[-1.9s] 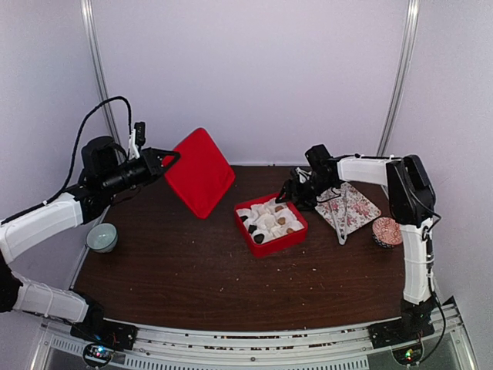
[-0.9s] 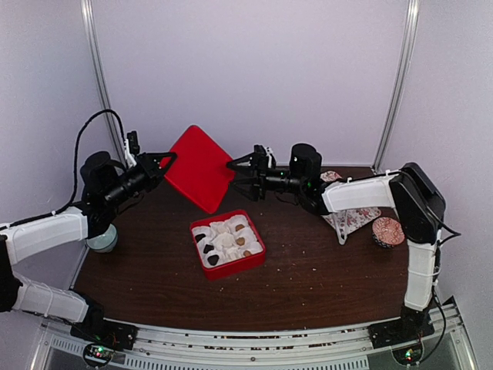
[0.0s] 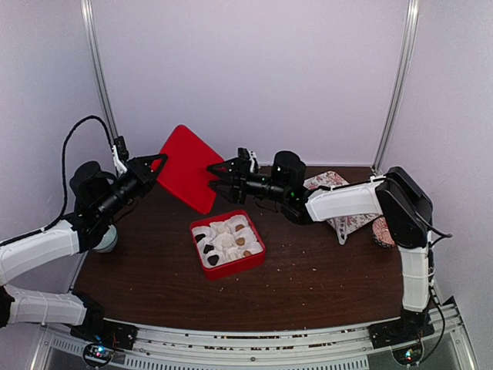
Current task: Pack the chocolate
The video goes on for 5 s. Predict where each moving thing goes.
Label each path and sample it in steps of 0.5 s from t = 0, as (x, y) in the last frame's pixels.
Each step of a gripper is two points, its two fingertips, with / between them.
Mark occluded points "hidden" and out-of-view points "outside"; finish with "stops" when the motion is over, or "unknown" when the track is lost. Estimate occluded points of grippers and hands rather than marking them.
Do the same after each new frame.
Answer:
red square lid: (190, 169) (184, 176) (184, 174) (189, 165) (193, 166) (201, 188) (216, 231) (227, 233) (219, 227) (215, 233) (225, 233)
robot's left gripper: (165, 158)/(166, 156) (159, 162)/(160, 159) (161, 158)/(161, 155) (159, 147)/(159, 144) (161, 148)/(161, 143) (149, 191)/(158, 175) (154, 224)/(170, 209) (170, 240)/(186, 230) (171, 234)/(185, 224) (175, 243)/(188, 233) (190, 236)/(199, 229)
robot's right gripper: (208, 169)/(209, 184) (223, 192)/(229, 210) (206, 171)/(208, 190) (215, 183)/(218, 204) (210, 165)/(208, 173) (220, 181)/(220, 184) (226, 217)/(227, 219) (235, 215)/(237, 217) (223, 207)/(224, 209) (222, 216)/(223, 218) (234, 213)/(238, 218)

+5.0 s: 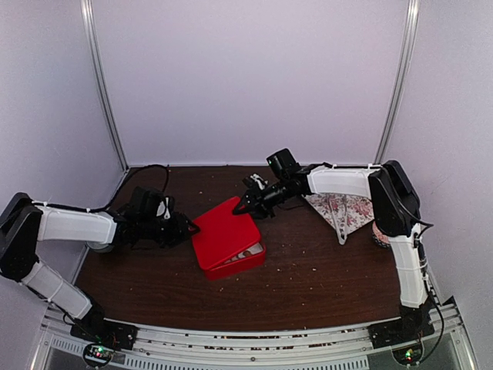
robot's left gripper: (190, 236)/(199, 229) (201, 233)/(207, 228) (206, 231)/(213, 226) (208, 230)/(216, 226) (193, 225)/(205, 222) (232, 209)/(237, 211) (259, 245)/(262, 248) (250, 220)/(254, 223) (239, 199)/(243, 201) (237, 208)/(241, 210) (201, 187)/(206, 188)
robot's right gripper: (234, 213)/(238, 218) (252, 210)/(268, 220) (250, 226)/(266, 233) (254, 235)/(258, 237) stops

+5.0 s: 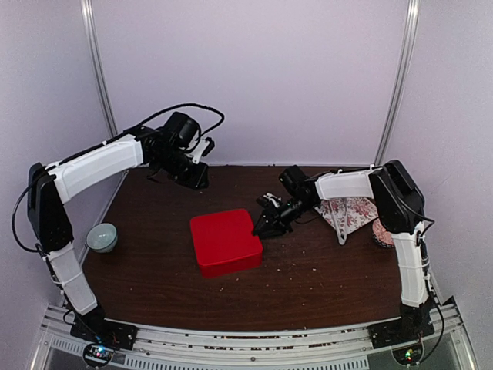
red square lid: (226, 237) (226, 237) (226, 237) (226, 237) (232, 242) (241, 243) stops
red box of chocolates: (226, 244) (226, 244) (226, 244) (226, 244) (232, 249) (241, 249) stops
robot's left gripper: (202, 185)/(208, 187) (193, 220)/(198, 222) (190, 208)/(205, 213) (198, 217)/(213, 220) (195, 238)/(209, 241) (197, 236)/(210, 240) (209, 213)/(224, 216) (202, 246)/(215, 250) (211, 252)/(223, 257) (192, 243)/(208, 246) (214, 230)/(225, 230)
robot's right gripper: (254, 235)/(258, 238) (253, 235)/(258, 238) (254, 233)/(267, 240) (258, 254)/(274, 261) (254, 244)/(268, 256) (267, 214)/(280, 226) (260, 260)/(276, 271) (259, 240)/(274, 254) (263, 229)/(278, 239) (267, 239)/(281, 247) (261, 256)/(275, 264)

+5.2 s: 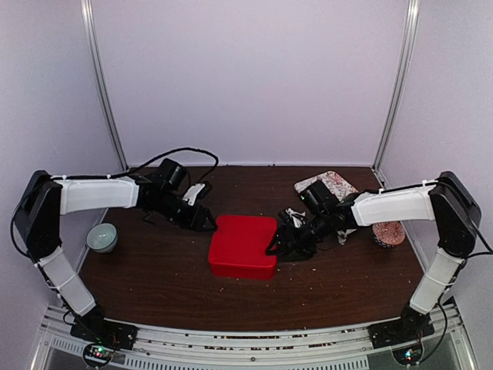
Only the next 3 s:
robot's left gripper: (205, 226)/(216, 228) (210, 233)/(214, 235) (221, 256)/(222, 256) (221, 205)/(222, 206) (223, 216)/(226, 217) (185, 195)/(210, 201) (133, 177)/(159, 174)
robot's right gripper: (267, 252)/(283, 258) (266, 248)/(274, 249) (263, 261)/(266, 262) (267, 220)/(271, 222) (262, 221)/(268, 223) (282, 186)/(303, 194) (334, 192)/(354, 197)

